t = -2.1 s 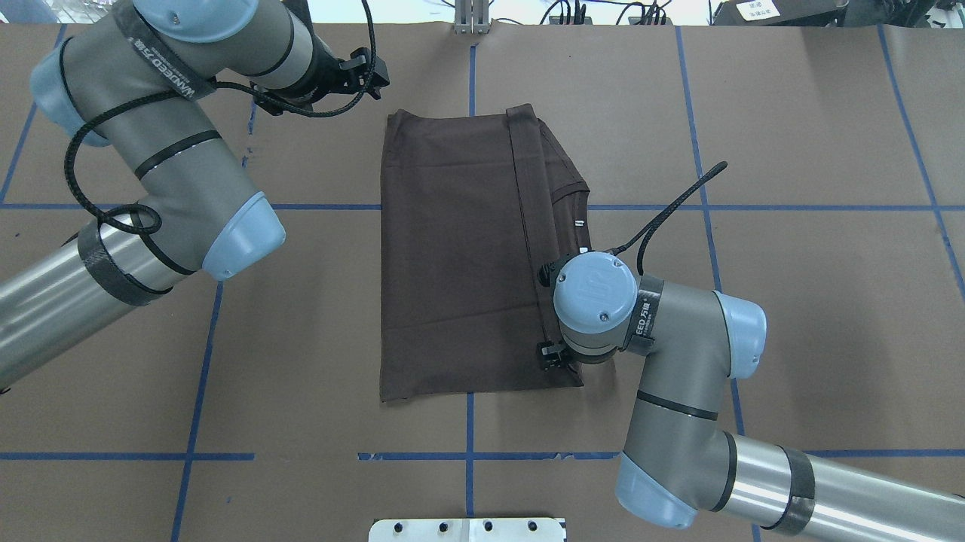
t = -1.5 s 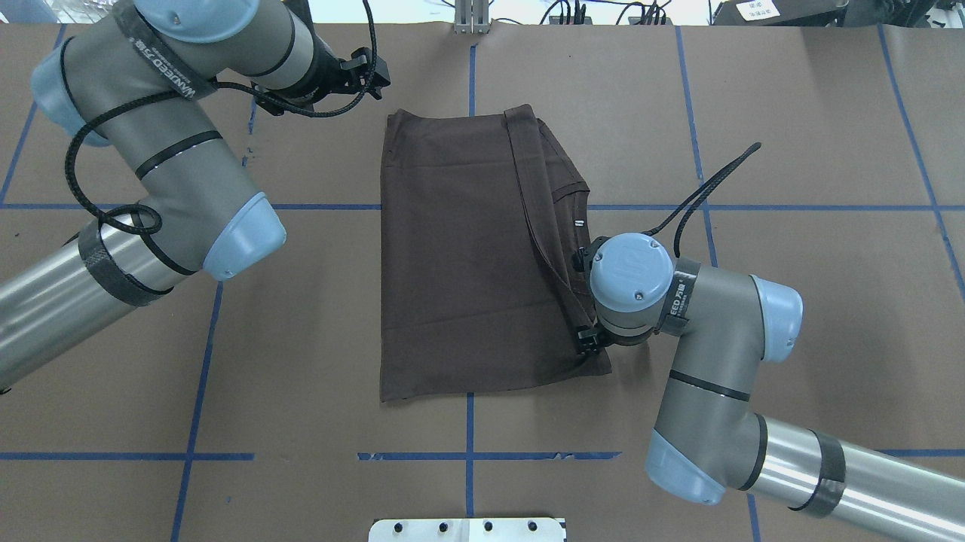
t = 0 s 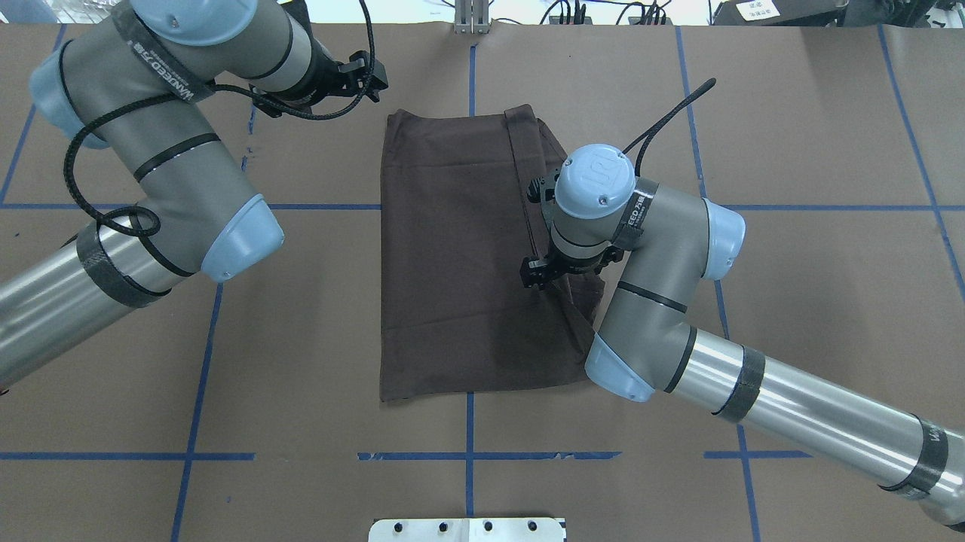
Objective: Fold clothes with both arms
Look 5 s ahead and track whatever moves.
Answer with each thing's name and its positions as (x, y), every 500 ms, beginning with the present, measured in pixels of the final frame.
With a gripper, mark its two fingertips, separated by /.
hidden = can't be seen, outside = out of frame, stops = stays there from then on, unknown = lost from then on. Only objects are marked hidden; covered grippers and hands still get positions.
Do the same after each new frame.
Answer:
robot's left gripper: (311, 111)/(372, 96) (311, 111)/(372, 96) (312, 111)/(373, 97) (314, 111)/(375, 96) (315, 110)/(376, 95) (318, 106)/(381, 90) (320, 103)/(384, 87) (321, 103)/(385, 87) (316, 128)/(378, 111) stops
robot's right gripper: (542, 284)/(593, 270) (554, 293)/(605, 279) (584, 279)/(636, 267) (622, 264)/(674, 250) (557, 223)/(609, 209) (547, 210)/(597, 197) (571, 198)/(620, 187) (598, 169)/(648, 159) (569, 157)/(619, 145) (544, 185)/(593, 172) (540, 175)/(587, 162)

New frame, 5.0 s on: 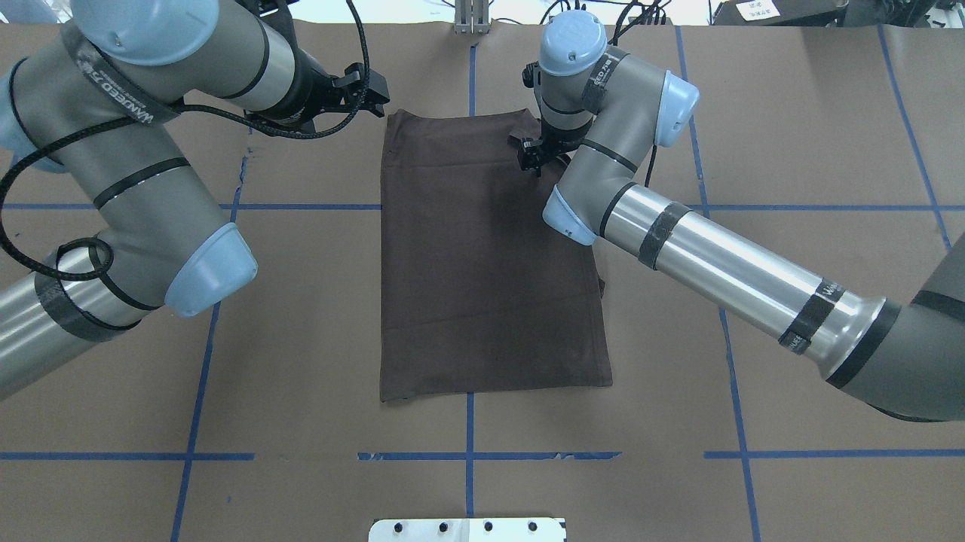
robot's left gripper: (315, 128)/(377, 111) (315, 128)/(378, 110) (315, 130)/(377, 112) (323, 209)/(381, 181) (361, 315)/(413, 280) (374, 385)/(422, 349) (371, 392)/(415, 360) (369, 392)/(409, 363) (379, 386)/(401, 369) (385, 382)/(396, 374) (373, 389)/(400, 369)
robot's right gripper: (540, 174)/(588, 161) (568, 151)/(615, 140) (587, 114)/(636, 104) (563, 117)/(615, 110) (592, 177)/(648, 173) (592, 216)/(650, 214) (582, 222)/(641, 221) stops

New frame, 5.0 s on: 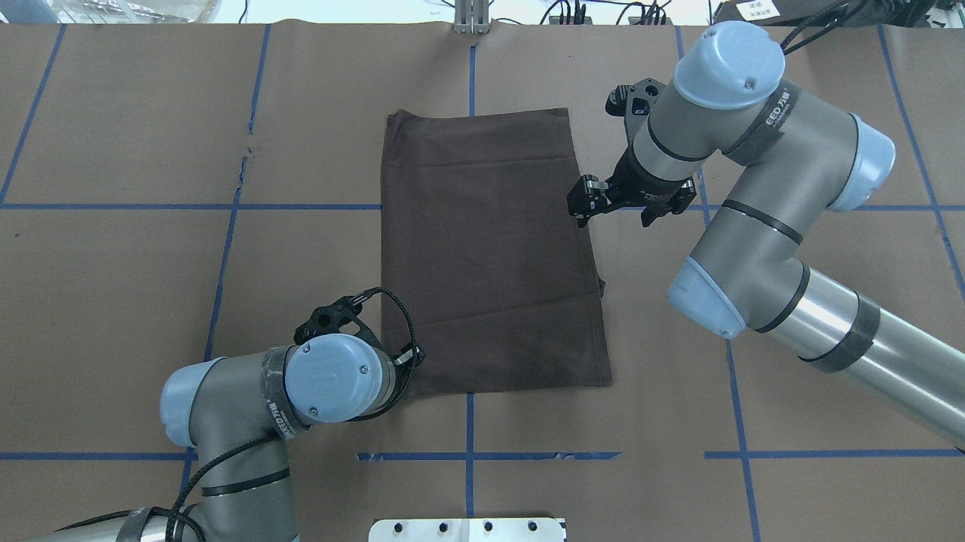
robot's left gripper: (372, 389)/(401, 369) (359, 400)/(407, 365) (360, 407)/(408, 373) (366, 409)/(407, 379) (376, 404)/(405, 384) (395, 393)/(397, 392) (396, 388)/(398, 386) (394, 384)/(396, 382) stops
robot's right gripper: (582, 223)/(641, 222) (582, 223)/(641, 222) (583, 223)/(641, 222) (583, 223)/(642, 222) (584, 223)/(643, 222) (585, 224)/(643, 223) (573, 230)/(632, 238) (528, 305)/(582, 331) (529, 347)/(578, 379) (547, 359)/(596, 390) (552, 362)/(600, 393)

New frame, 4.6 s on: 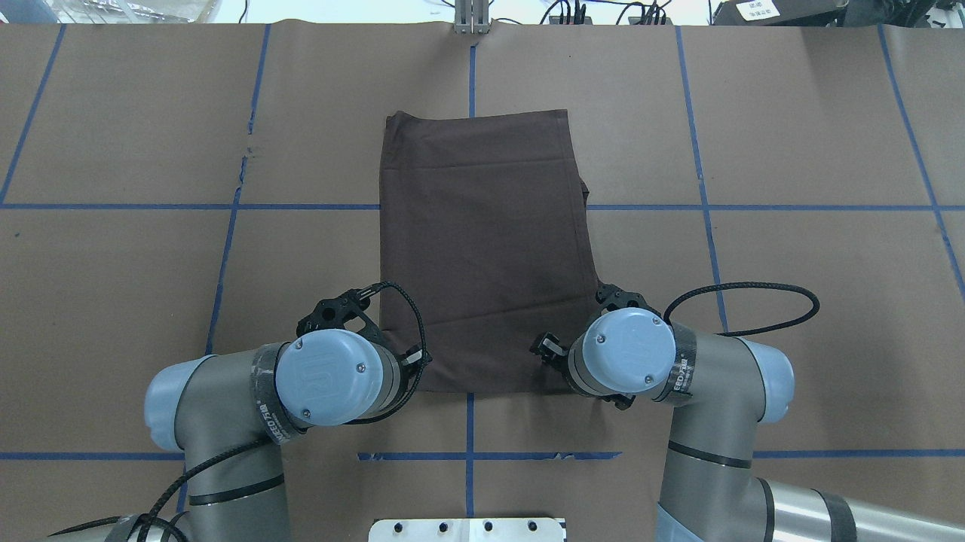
dark brown shirt: (488, 254) (488, 256) (488, 257) (488, 258) (488, 259) (484, 276) (479, 315) (476, 289) (474, 263) (472, 240) (472, 226)
robot's left gripper: (394, 380)/(396, 378) (394, 380)/(396, 379) (394, 380)/(395, 378) (394, 380)/(396, 379) (394, 380)/(396, 379) (393, 393)/(395, 392) (391, 444)/(393, 443) (381, 385)/(383, 384) (384, 264)/(385, 263) (342, 144)/(353, 137) (293, 120)/(336, 100)
robot's right gripper: (549, 360)/(598, 392) (553, 363)/(600, 393) (558, 368)/(594, 391) (561, 371)/(575, 379) (555, 369)/(558, 370) (549, 380)/(551, 382) (555, 426)/(558, 427) (543, 343)/(546, 345) (529, 237)/(532, 238) (534, 170)/(548, 179) (563, 120)/(608, 143)

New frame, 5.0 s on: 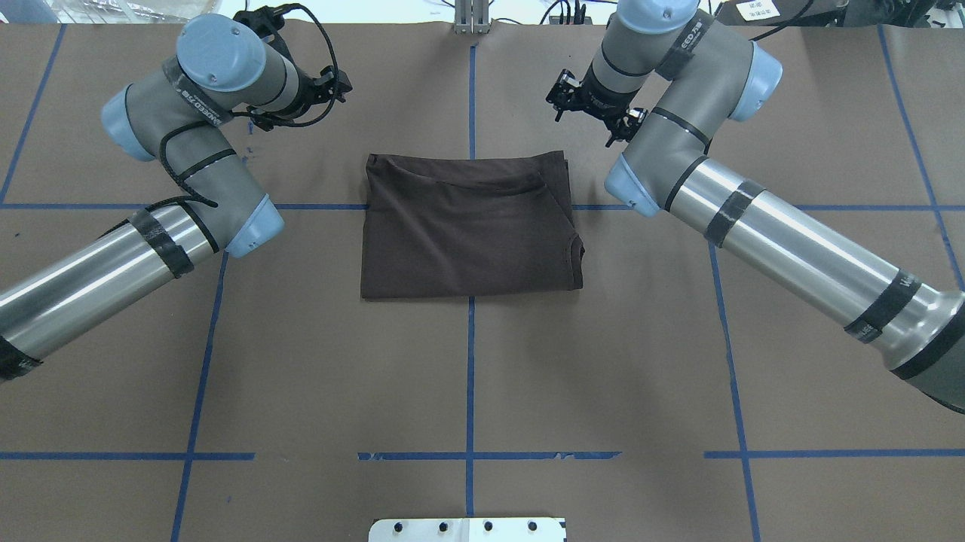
robot's left gripper: (292, 121)/(337, 100) (196, 117)/(250, 106) outside outside outside outside outside outside stops
robot's right gripper: (565, 119)/(611, 141) (711, 87)/(766, 91) (921, 117)/outside outside outside outside outside stops

